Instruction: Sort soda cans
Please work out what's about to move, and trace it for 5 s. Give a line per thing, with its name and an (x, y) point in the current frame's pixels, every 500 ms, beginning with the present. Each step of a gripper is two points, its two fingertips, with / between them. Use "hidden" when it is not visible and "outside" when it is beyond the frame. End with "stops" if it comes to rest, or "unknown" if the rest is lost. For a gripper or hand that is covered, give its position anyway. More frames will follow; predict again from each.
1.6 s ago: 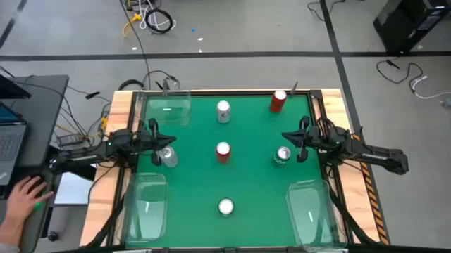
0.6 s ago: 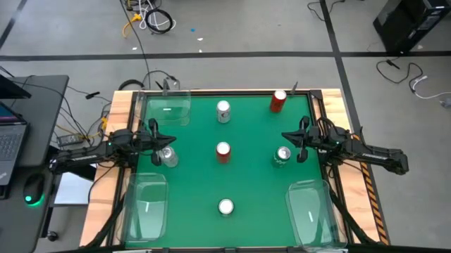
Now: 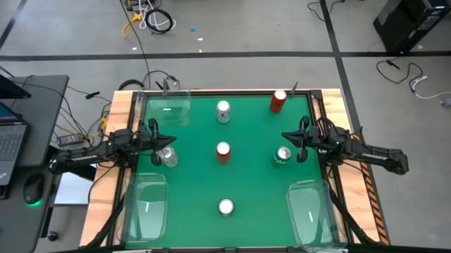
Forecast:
clear plastic bin: (311, 214) (311, 214) (311, 214) (311, 214) (311, 214) (311, 214) (311, 214) (312, 214) (312, 214) (310, 209) (307, 205)
robot's right gripper: (282, 134)/(282, 134) (282, 134)/(282, 134) (283, 132)/(283, 132) (303, 125)/(303, 125) (288, 138)/(287, 137) (283, 157)/(282, 152) (295, 179)/(295, 172) (300, 185)/(300, 177) (298, 186)/(298, 179) (300, 177)/(300, 175) (302, 173)/(302, 170)

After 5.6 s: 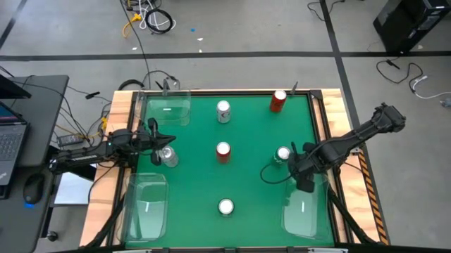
green soda can: (281, 157) (281, 157) (281, 157) (281, 156) (281, 154) (280, 154) (280, 154) (287, 161) (299, 194) (295, 210) (298, 219)
robot's right gripper: (301, 176)/(302, 168) (283, 157)/(291, 145) (277, 159)/(284, 145) (278, 155)/(284, 140) (278, 154)/(285, 138) (276, 158)/(282, 142) (280, 156)/(284, 143) (285, 172)/(291, 160) (300, 202)/(310, 190) (294, 216)/(299, 202) (294, 226)/(298, 211)

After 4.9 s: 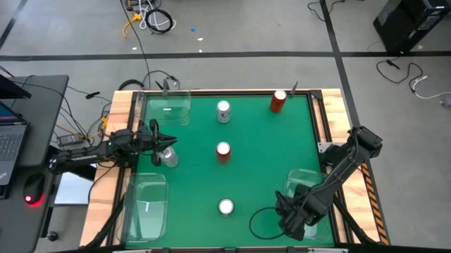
robot's left gripper: (177, 138)/(177, 141) (177, 138)/(177, 141) (177, 138)/(177, 141) (177, 140)/(177, 143) (169, 134)/(169, 137) (174, 137)/(174, 139) (183, 136)/(183, 136) (184, 137)/(184, 137) (173, 147)/(174, 149) (165, 151)/(170, 160) (161, 148)/(169, 160)
robot's right gripper: (293, 223)/(297, 208) (294, 229)/(300, 211) (292, 229)/(298, 213) (290, 229)/(297, 210) (290, 227)/(296, 209) (268, 190)/(275, 173) (245, 155)/(246, 145) (234, 152)/(235, 150) stops

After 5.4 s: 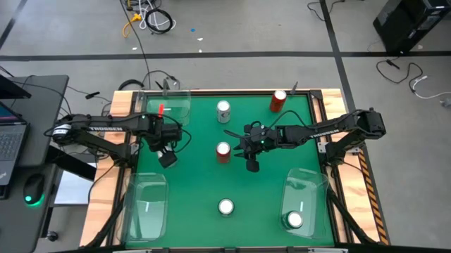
silver soda can: (168, 157) (168, 157) (168, 156) (167, 149) (158, 120) (153, 97) (158, 100) (158, 105) stops
robot's left gripper: (160, 147)/(168, 159) (160, 147)/(168, 160) (163, 148)/(171, 160) (164, 144)/(171, 154) (153, 107)/(165, 114) (143, 96)/(156, 101) (150, 99)/(162, 102) (151, 105)/(163, 106) (151, 105)/(165, 107) (150, 106)/(164, 110) (146, 108)/(160, 112)

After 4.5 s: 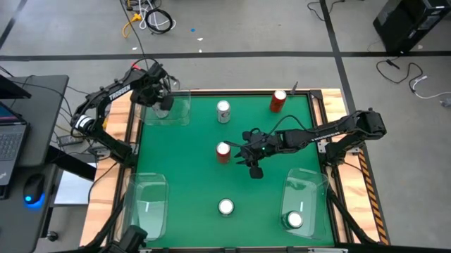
robot's left gripper: (150, 106)/(164, 110) (146, 108)/(160, 112) (156, 89)/(169, 94) (175, 92)/(183, 99) (194, 102)/(195, 108) (196, 124)/(196, 124) (208, 139)/(207, 144) (212, 143)/(212, 154) (215, 144)/(215, 156) (220, 146)/(220, 157) (222, 146)/(222, 157)
robot's right gripper: (236, 163)/(235, 158) (236, 163)/(235, 158) (235, 161)/(234, 156) (229, 149)/(229, 148) (228, 136)/(228, 133) (226, 142)/(227, 133) (232, 158)/(233, 143) (235, 152)/(236, 148) (236, 155)/(237, 148) (229, 156)/(230, 151) (230, 156)/(230, 151)

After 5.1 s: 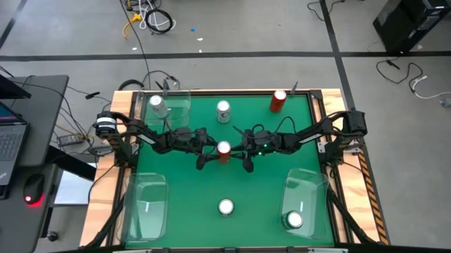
red soda can: (224, 153) (223, 154) (222, 155) (219, 155) (214, 155) (201, 163) (177, 188) (163, 207) (161, 215) (160, 223) (161, 223)
robot's left gripper: (222, 145)/(222, 157) (221, 146)/(222, 158) (222, 146)/(222, 160) (223, 147)/(223, 160) (219, 140)/(218, 154) (204, 154)/(198, 169) (181, 182)/(169, 195) (166, 200)/(154, 214) (157, 207)/(149, 223) (162, 214)/(157, 230) (163, 215)/(158, 232)

